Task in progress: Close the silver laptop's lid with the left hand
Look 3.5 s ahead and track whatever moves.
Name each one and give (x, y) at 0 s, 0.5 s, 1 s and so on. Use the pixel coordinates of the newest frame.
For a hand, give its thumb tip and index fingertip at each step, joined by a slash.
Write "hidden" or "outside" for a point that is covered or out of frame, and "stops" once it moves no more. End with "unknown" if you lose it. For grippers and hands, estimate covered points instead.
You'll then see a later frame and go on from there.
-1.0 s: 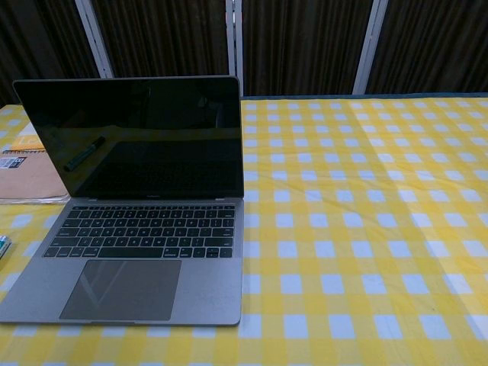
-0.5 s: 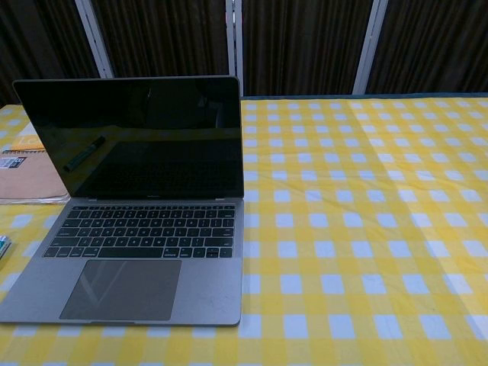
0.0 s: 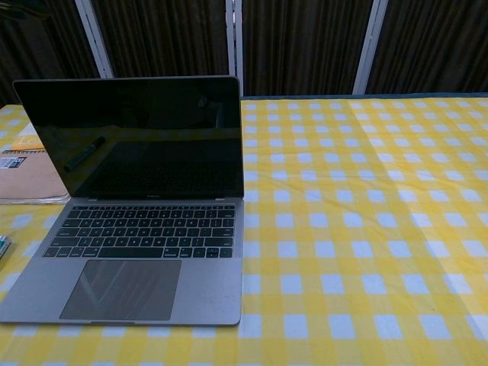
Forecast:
silver laptop: (136, 201) (136, 201) (134, 209) (133, 232) (133, 255) (133, 262) (135, 263) (136, 264)
left robot hand: (9, 15)/(50, 14) (47, 56)/(104, 73) (38, 72)/(92, 96) (30, 109)/(88, 141) (35, 160)/(93, 198) (54, 213)/(105, 248) (68, 245)/(110, 279) (55, 166)/(115, 197)

